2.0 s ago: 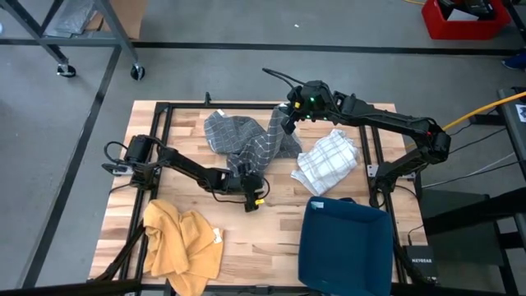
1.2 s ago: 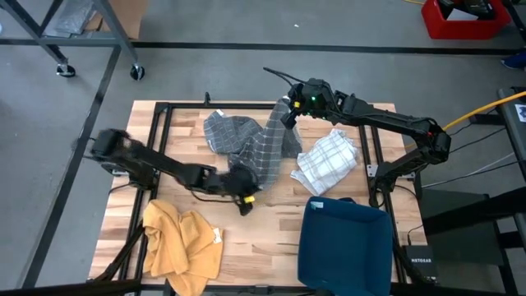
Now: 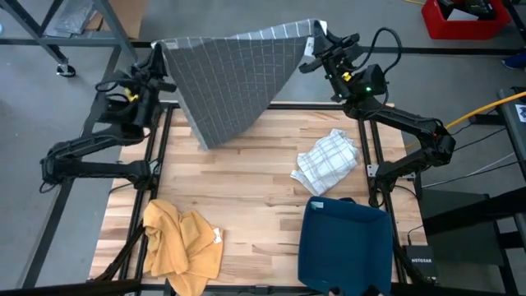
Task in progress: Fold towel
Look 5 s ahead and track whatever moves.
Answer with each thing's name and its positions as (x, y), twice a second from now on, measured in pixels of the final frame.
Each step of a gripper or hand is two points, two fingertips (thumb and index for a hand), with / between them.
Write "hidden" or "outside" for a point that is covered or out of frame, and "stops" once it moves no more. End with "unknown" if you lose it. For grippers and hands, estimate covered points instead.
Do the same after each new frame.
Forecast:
grey checked towel: (233, 78) (235, 68) (237, 58) (239, 48) (243, 48) (246, 49) (247, 49) (247, 48) (247, 48) (243, 54) (240, 61)
hand on the left: outside outside outside (72, 265)/(71, 233) (92, 277)/(71, 248) (109, 286)/(81, 262) (106, 289)/(83, 270) (98, 291)/(80, 276) (90, 293)/(77, 282) outside outside
hand on the right: outside outside outside (340, 252)/(359, 224) (360, 263)/(378, 235) (369, 271)/(385, 241) (371, 277)/(382, 250) (375, 285)/(382, 261) (379, 292)/(382, 272) (370, 288)/(376, 265) (362, 284)/(370, 259)
robot's left gripper: (160, 44)/(160, 44) outside outside outside outside outside outside outside outside (161, 5)/(161, 5) outside
robot's right gripper: (317, 20)/(317, 20) (337, 3)/(337, 3) outside outside outside outside outside outside outside (337, 12)/(337, 12) outside

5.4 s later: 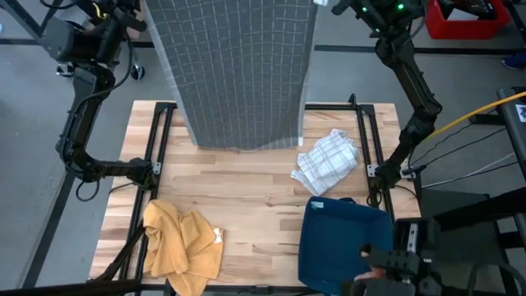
grey checked towel: (237, 66) (236, 63) (235, 60) (230, 89) (220, 137) (215, 160) (216, 165) (220, 151) (221, 142) (221, 148) (222, 154)
robot's left gripper: outside outside outside (141, 65)/(141, 65) (131, 105)/(131, 105) (133, 129)/(133, 129) (148, 135)/(148, 135) (158, 104)/(158, 104) (159, 92)/(159, 92) (163, 114)/(163, 114) (162, 135)/(162, 135)
robot's right gripper: outside outside outside (310, 71)/(310, 71) (300, 120)/(300, 120) (287, 146)/(287, 146) (282, 138)/(282, 138) (280, 111)/(280, 111) (277, 93)/(277, 93) (275, 111)/(275, 111) (273, 141)/(273, 141)

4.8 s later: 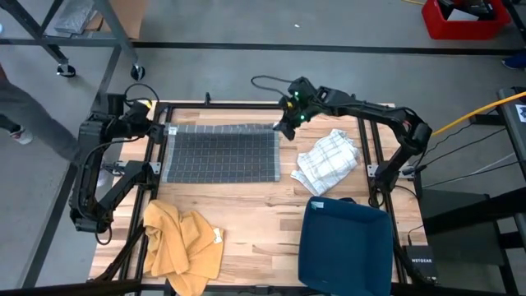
robot's left gripper: (163, 125)/(163, 125) (162, 140)/(162, 140) (162, 144)/(162, 144) (162, 147)/(163, 147) (159, 144)/(164, 148) (161, 146)/(165, 148) (178, 124)/(179, 125) (194, 129)/(194, 129) (216, 141)/(216, 141) (227, 167)/(227, 167) (228, 173)/(228, 173)
robot's right gripper: (274, 129)/(274, 129) (275, 155)/(275, 155) (275, 160)/(275, 160) (276, 163)/(277, 162) (277, 174)/(278, 171) (267, 160)/(269, 156) (256, 134)/(258, 131) (254, 135)/(255, 135) (257, 133)/(257, 133) (266, 136)/(267, 136) (267, 139)/(267, 139)

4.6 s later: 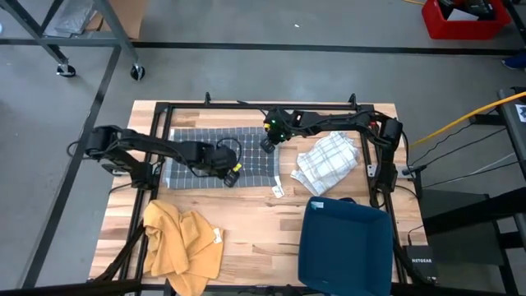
grey checked towel: (222, 158) (222, 158) (221, 157) (221, 157) (224, 160) (224, 160) (226, 159) (232, 159) (235, 161) (238, 163) (239, 164)
robot's left gripper: (228, 171)/(228, 171) (228, 173)/(228, 173) (225, 176)/(225, 176) (213, 168)/(213, 168) (214, 166)/(215, 166) (230, 172)/(230, 172) (240, 184)/(240, 184) (233, 185)/(233, 185) (232, 191)/(232, 191) (228, 197)/(228, 197) (216, 203)/(216, 205)
robot's right gripper: (268, 137)/(268, 137) (267, 141)/(267, 141) (270, 145)/(270, 145) (272, 171)/(272, 171) (264, 186)/(264, 186) (263, 161)/(263, 160) (268, 167)/(268, 167) (272, 191)/(272, 191) (263, 200)/(263, 200) (251, 194)/(251, 194) (257, 192)/(257, 191)

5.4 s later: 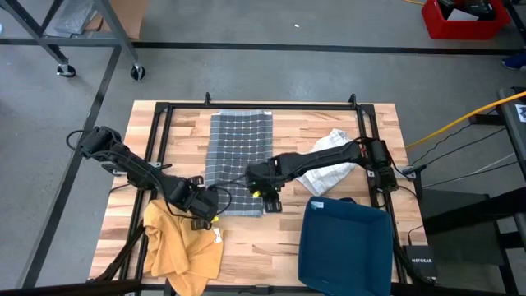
grey checked towel: (239, 164) (239, 164) (239, 164) (239, 164) (239, 164) (239, 164) (239, 164) (238, 167) (237, 173) (239, 179) (241, 180)
robot's left gripper: (206, 201)/(207, 211) (211, 207)/(210, 217) (213, 208)/(212, 218) (216, 210)/(215, 220) (220, 208)/(219, 218) (219, 208)/(218, 218) (219, 206)/(219, 217) (219, 215)/(219, 217) (219, 225)/(219, 225) (220, 237)/(220, 237) (218, 217)/(218, 217)
robot's right gripper: (265, 200)/(265, 193) (268, 213)/(263, 204) (269, 215)/(264, 206) (269, 215)/(264, 206) (268, 219)/(264, 210) (269, 217)/(265, 208) (270, 217)/(266, 208) (270, 217)/(270, 216) (273, 227)/(273, 227) (271, 229)/(271, 229) (270, 208)/(270, 208)

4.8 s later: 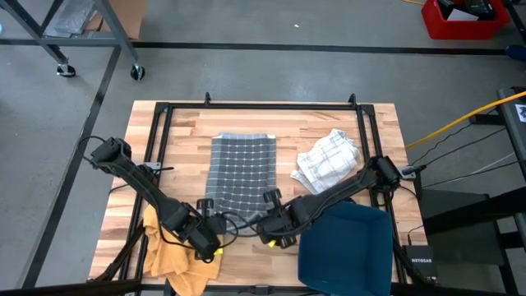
grey checked towel: (241, 183) (241, 173) (242, 168) stops
robot's left gripper: (217, 229)/(217, 230) (220, 203)/(220, 203) (222, 176)/(222, 176) (221, 166)/(222, 170) (208, 154)/(210, 160) (203, 195)/(203, 200) (209, 206)/(209, 212) (205, 189)/(204, 195) (198, 172)/(200, 178) (222, 189)/(222, 195) (223, 197)/(223, 203)
robot's right gripper: (271, 217)/(271, 217) (267, 190)/(267, 190) (270, 172)/(270, 172) (276, 173)/(276, 168) (282, 173)/(281, 166) (283, 197)/(282, 190) (280, 202)/(279, 195) (297, 196)/(294, 189) (297, 176)/(297, 169) (292, 196)/(293, 189) (281, 201)/(280, 194)

